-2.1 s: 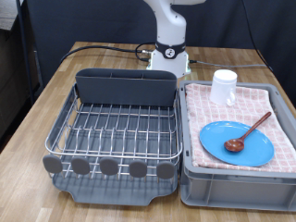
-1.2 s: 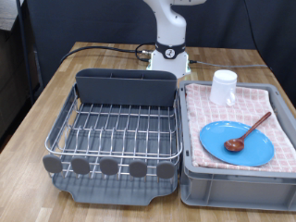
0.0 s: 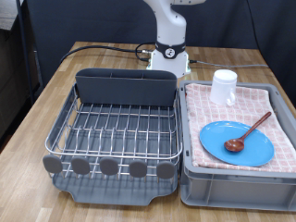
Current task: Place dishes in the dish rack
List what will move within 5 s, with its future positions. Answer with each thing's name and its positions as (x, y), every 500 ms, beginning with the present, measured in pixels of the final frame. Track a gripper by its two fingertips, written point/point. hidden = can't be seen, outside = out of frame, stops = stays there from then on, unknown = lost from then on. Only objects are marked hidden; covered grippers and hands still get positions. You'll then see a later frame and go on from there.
brown wooden spoon: (247, 133) (247, 133) (247, 133) (247, 133) (247, 133) (247, 133) (247, 133) (247, 133) (247, 134) (248, 132) (250, 116)
gripper: outside (243, 12)/(282, 15) (250, 38)/(287, 44) (255, 69)/(291, 75) (247, 95)/(281, 103) (239, 109)/(271, 118) (236, 120)/(268, 129) (235, 128)/(267, 137) (239, 130)/(261, 137) (248, 133)/(252, 135) (251, 119)/(254, 121)

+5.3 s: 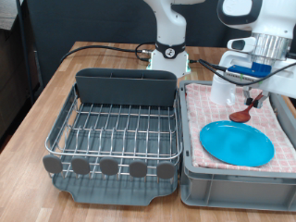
brown wooden spoon: (251, 106) (233, 81) (217, 75) (197, 62) (177, 52) (173, 54) (167, 52) (163, 53) (158, 55) (150, 65) (143, 75)
gripper: (250, 105)/(253, 106) (235, 81)/(237, 82) (221, 75)/(223, 77) (196, 64)/(197, 66) (176, 54)/(176, 55) (171, 55)/(171, 56) (165, 54)/(165, 55) (161, 54)/(161, 55) (158, 58)/(157, 59) (146, 69)/(146, 70) (139, 71)/(138, 75)

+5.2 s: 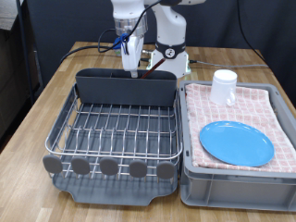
gripper: (137, 68)/(136, 74) (146, 50)/(144, 62) (161, 36)/(165, 47) (188, 30)/(206, 40) (193, 35)/(217, 43) (202, 45)/(231, 55) (213, 70)/(244, 77) (210, 97)/(241, 99) (203, 104)/(232, 107) (201, 108)/(230, 110) (202, 114)/(230, 115)

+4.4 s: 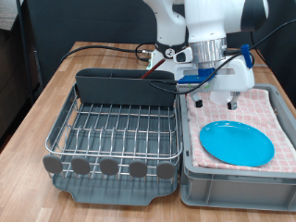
blue plate: (237, 144) (237, 144) (237, 144) (237, 144) (239, 144) (239, 144) (239, 144) (239, 144) (241, 145) (242, 145) (250, 146)
gripper: (202, 107)/(230, 109) (202, 112)/(230, 114) (205, 119)/(233, 121) (207, 126)/(236, 128) (207, 128)/(236, 131) (202, 124)/(230, 128) (206, 123)/(233, 127) (207, 124)/(236, 127) (210, 127)/(239, 129) (210, 128)/(239, 130) (217, 128)/(232, 130)

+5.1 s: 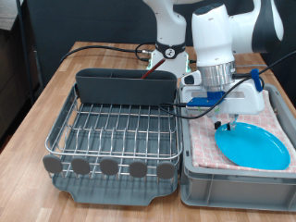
blue plate: (253, 147) (254, 146) (255, 145) (245, 138) (232, 121) (221, 99) (200, 86) (176, 84) (145, 82) (112, 80) (102, 81)
gripper: (220, 128)/(230, 129) (226, 128)/(227, 129) (223, 127)/(224, 127) (219, 115)/(219, 115) (209, 95)/(209, 95) (202, 71)/(203, 72) (183, 53)/(184, 53) (159, 52)/(159, 52) (133, 48)/(134, 48) (95, 48)/(95, 49) (89, 50)/(89, 51)

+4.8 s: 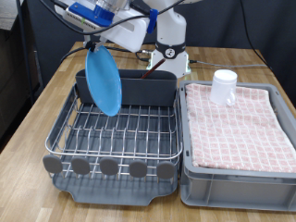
blue plate: (104, 80) (99, 83) (92, 90) (89, 97) (86, 105) (85, 110) (86, 114) (87, 117) stops
gripper: (89, 50)/(90, 51) (86, 52)/(86, 53) (80, 59)/(81, 60) (75, 69)/(76, 69) (74, 78)/(74, 79) (75, 82)/(76, 82) (79, 85)/(80, 85) (79, 86)/(80, 86) (72, 83)/(95, 91) (68, 71)/(103, 78) (79, 47)/(116, 51)

